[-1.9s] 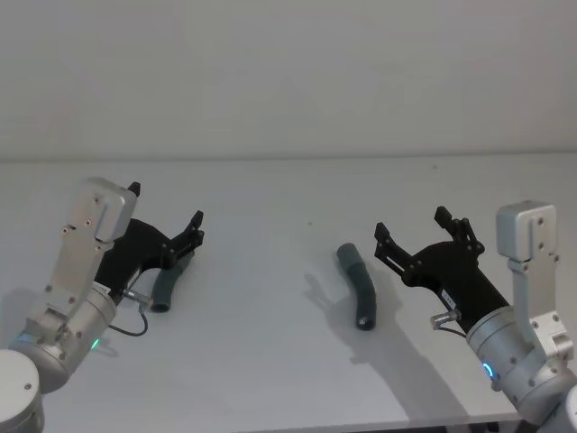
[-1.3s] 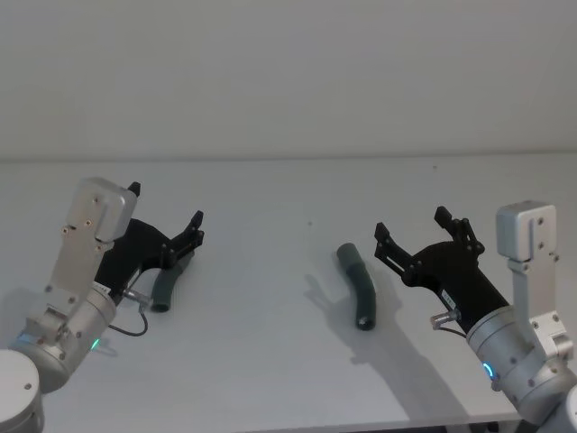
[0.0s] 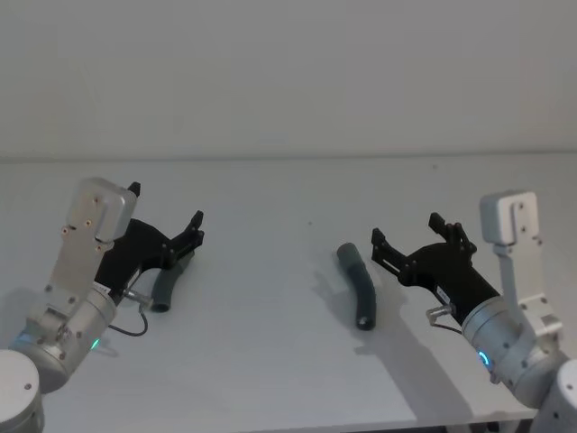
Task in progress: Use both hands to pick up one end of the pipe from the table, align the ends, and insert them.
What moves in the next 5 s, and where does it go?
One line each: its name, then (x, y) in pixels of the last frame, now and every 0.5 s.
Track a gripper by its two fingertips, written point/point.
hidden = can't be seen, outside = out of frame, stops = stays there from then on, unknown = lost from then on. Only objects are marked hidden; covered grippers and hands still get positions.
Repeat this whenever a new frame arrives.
grey corrugated pipe with open cuff: (360, 285) (360, 285) (360, 285) (361, 284) (361, 284) (361, 285) (364, 278) (369, 253) (360, 236) (353, 253) (346, 270)
robot's right gripper: (376, 232)/(432, 215) (360, 255)/(411, 239) (343, 275)/(391, 258) (342, 284)/(390, 266) (346, 285)/(382, 271) (357, 283)/(371, 277) (361, 278)/(372, 273) (359, 246)/(370, 239) (351, 231)/(361, 221) (344, 243)/(350, 229) (340, 270)/(341, 255)

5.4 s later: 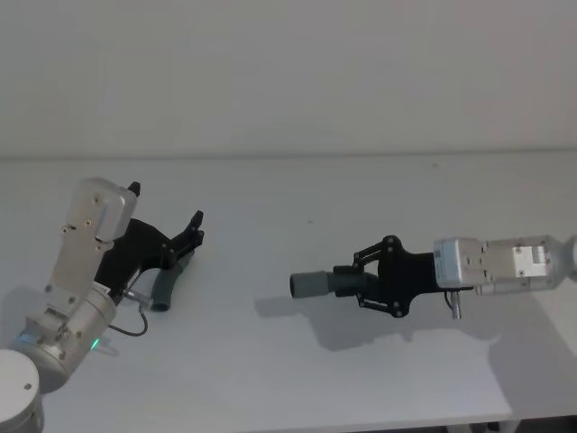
grey corrugated pipe with open cuff: (340, 284) (339, 278) (337, 273) (336, 263) (334, 257) stops
robot's left gripper: (140, 185)/(199, 214) (140, 185)/(199, 214) (140, 185)/(199, 214) (140, 185)/(199, 214) (139, 183)/(198, 212) (121, 133)/(185, 161) (107, 128)/(174, 150) (115, 160)/(178, 179) (126, 188)/(184, 210) (136, 207)/(191, 230) (145, 217)/(199, 237)
robot's right gripper: (336, 289)/(335, 273) (332, 293)/(329, 277) (332, 280)/(329, 265) (331, 268)/(330, 253) (329, 262)/(328, 247) stops

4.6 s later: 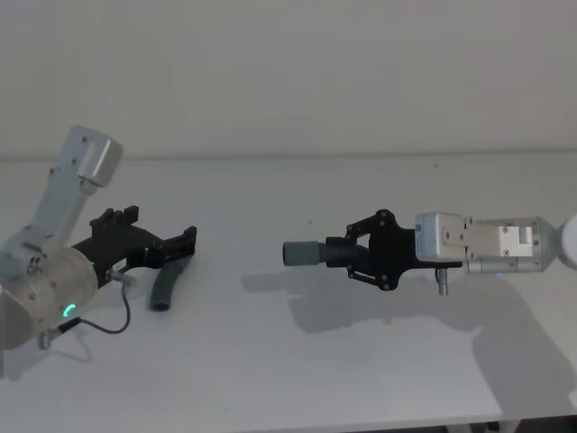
robot's left gripper: (138, 210)/(193, 232) (147, 219)/(200, 239) (156, 225)/(208, 243) (158, 233)/(208, 254) (159, 238)/(208, 261) (166, 245)/(214, 268) (163, 246)/(210, 270) (156, 251)/(204, 275) (153, 253)/(200, 277) (155, 254)/(200, 277) (172, 263)/(197, 275)

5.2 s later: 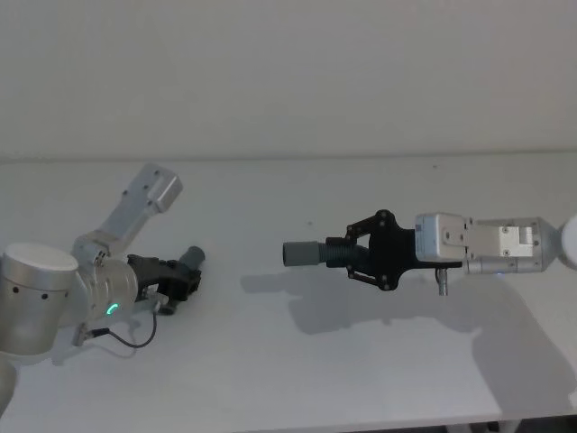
grey corrugated pipe with white connector: (182, 275) (184, 273) (204, 253) (218, 240) (226, 233) (221, 242) (215, 252) (209, 262) (209, 263) stops
robot's left gripper: (177, 266)/(195, 275) (180, 264)/(196, 272) (200, 244)/(214, 253) (224, 226)/(236, 238) (233, 223)/(242, 237) (222, 230)/(226, 246) (217, 238)/(219, 255) (217, 255)/(218, 271) (217, 260)/(218, 276) stops

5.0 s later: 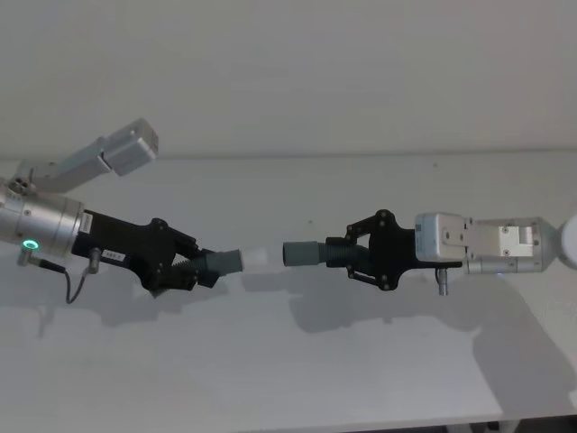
grey corrugated pipe with white connector: (207, 266) (211, 264) (214, 262) (217, 262) (223, 262) (227, 265) (225, 264) (222, 264) (225, 264) (227, 265) (229, 269)
robot's left gripper: (215, 261)/(216, 277) (219, 257)/(220, 273) (222, 256)/(223, 271) (224, 256)/(225, 271) (231, 258)/(232, 273) (233, 260)/(235, 275) (230, 259)/(232, 275) (228, 259)/(230, 274) (231, 259)/(232, 274) (232, 261)/(233, 275) (234, 264)/(236, 278)

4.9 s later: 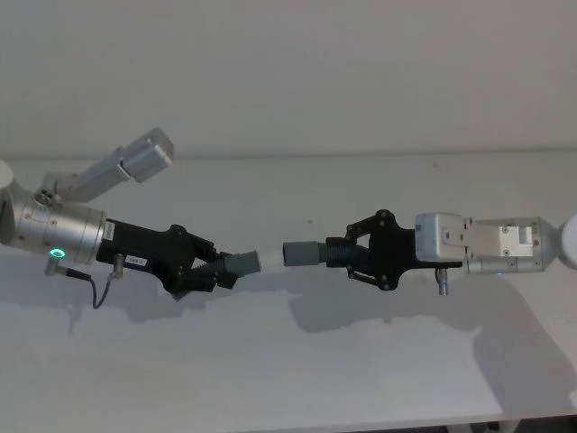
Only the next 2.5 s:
grey corrugated pipe with white connector: (228, 269) (231, 269) (234, 267) (236, 265) (239, 262) (245, 264)
robot's left gripper: (233, 263)/(235, 278) (236, 264)/(238, 279) (239, 264)/(240, 278) (243, 261)/(243, 275) (245, 259)/(245, 273) (251, 260)/(251, 274)

